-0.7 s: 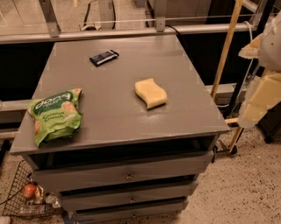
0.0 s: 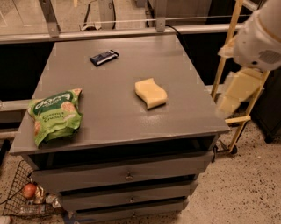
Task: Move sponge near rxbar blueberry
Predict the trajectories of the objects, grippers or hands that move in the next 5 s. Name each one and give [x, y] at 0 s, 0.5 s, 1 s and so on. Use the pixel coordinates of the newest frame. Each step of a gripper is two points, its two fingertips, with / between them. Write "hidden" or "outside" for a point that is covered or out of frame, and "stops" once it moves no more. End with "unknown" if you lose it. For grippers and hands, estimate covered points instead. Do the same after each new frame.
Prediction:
yellow sponge: [151, 93] [151, 93] [151, 93] [151, 93] [150, 91] [150, 87] [152, 77] [154, 68] [148, 58] [137, 50] [126, 46]
robot gripper: [221, 114]/[220, 53] [190, 108]/[194, 57] [172, 107]/[177, 65] [162, 109]/[166, 76] [157, 106]/[160, 83] [156, 100]/[158, 83] [158, 91]/[160, 75] [160, 81]/[162, 66] [154, 71]/[156, 56] [143, 62]/[145, 48] [131, 58]/[133, 45]

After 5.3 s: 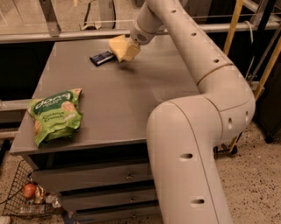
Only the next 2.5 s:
yellow sponge: [121, 48] [118, 50] [117, 51] [117, 53] stops
robot gripper: [126, 59]/[128, 46] [124, 61]/[125, 48] [123, 62]/[125, 49] [122, 64]/[124, 50] [122, 68]/[126, 48] [122, 72]/[127, 47]

